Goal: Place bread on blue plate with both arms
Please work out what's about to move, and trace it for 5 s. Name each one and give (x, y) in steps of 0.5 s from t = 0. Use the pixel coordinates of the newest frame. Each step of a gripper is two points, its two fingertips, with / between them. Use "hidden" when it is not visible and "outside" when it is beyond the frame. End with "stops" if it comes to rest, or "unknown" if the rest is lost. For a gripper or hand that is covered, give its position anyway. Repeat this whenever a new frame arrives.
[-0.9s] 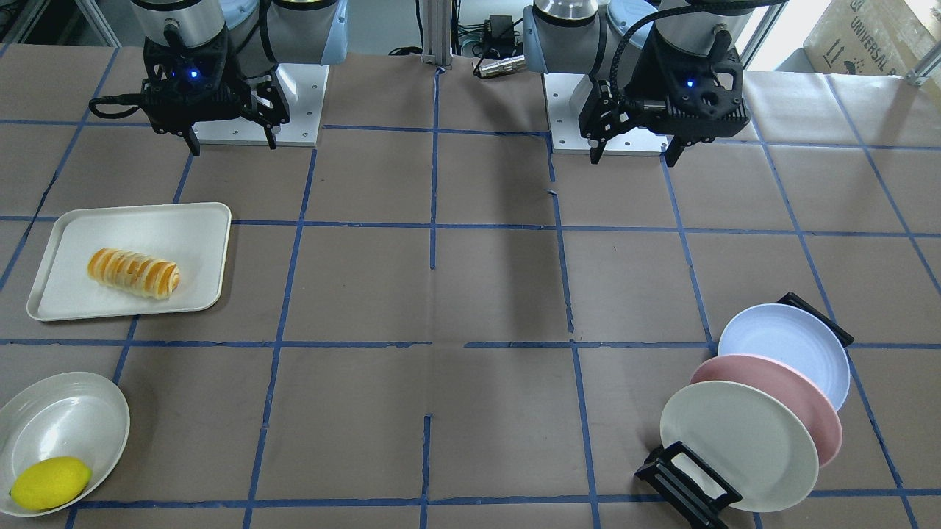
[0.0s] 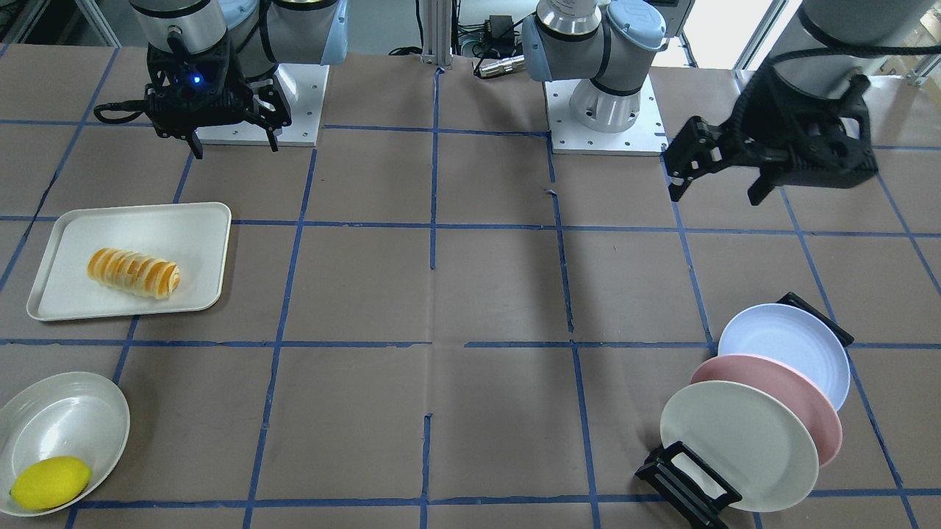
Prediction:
striped bread roll: (134, 272) (134, 272) (134, 272) (134, 272) (134, 272) (131, 271) (125, 269) (115, 265) (137, 235) (170, 197) (201, 164)
blue plate: (784, 359) (784, 359) (784, 359) (784, 359) (784, 359) (787, 359) (792, 360) (803, 356) (767, 320) (713, 275) (650, 241)
robot's left gripper: (747, 201)/(675, 197) (849, 254)/(786, 246) (892, 307)/(839, 298) (897, 353)/(854, 343) (854, 374)/(820, 366) (828, 368)/(811, 364) (831, 365)/(826, 364) (853, 359)/(850, 358) (867, 323)/(864, 323) (824, 262)/(819, 261) (703, 236)/(698, 236)
robot's right gripper: (273, 149)/(205, 157) (230, 174)/(166, 192) (191, 205)/(134, 228) (186, 219)/(135, 245) (181, 237)/(133, 264) (181, 249)/(134, 276) (158, 257)/(134, 268) (126, 255)/(122, 256) (120, 231)/(116, 232) (167, 181)/(163, 182) (214, 152)/(210, 153)

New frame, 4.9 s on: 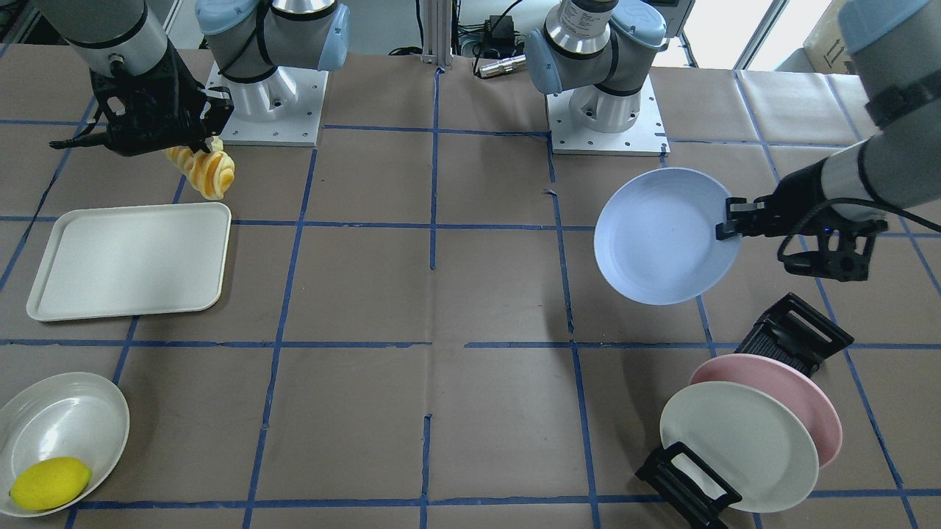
striped bread roll: (198, 165) (215, 161) (240, 187) (275, 224) (323, 268) (372, 312) (392, 327) (405, 333) (412, 336) stops
blue plate: (668, 237) (546, 268) (473, 289) (432, 305) (427, 318) (423, 331) stops
robot's left gripper: (722, 235)/(717, 235) (594, 265)/(589, 264) (510, 293)/(505, 292) (481, 307)/(476, 306) (475, 319)/(465, 317) (526, 321)/(474, 315) (612, 282)/(554, 281) (662, 233)/(595, 234) (687, 200)/(615, 198) (695, 179)/(622, 177) (697, 187)/(624, 185)
robot's right gripper: (209, 153)/(205, 155) (228, 148)/(224, 149) (233, 155)/(229, 156) (298, 222)/(294, 223) (335, 270)/(331, 271) (377, 300)/(373, 301) (414, 315)/(406, 316) (442, 318)/(418, 323) (398, 294)/(352, 305) (271, 210)/(203, 218) (248, 155)/(177, 160)

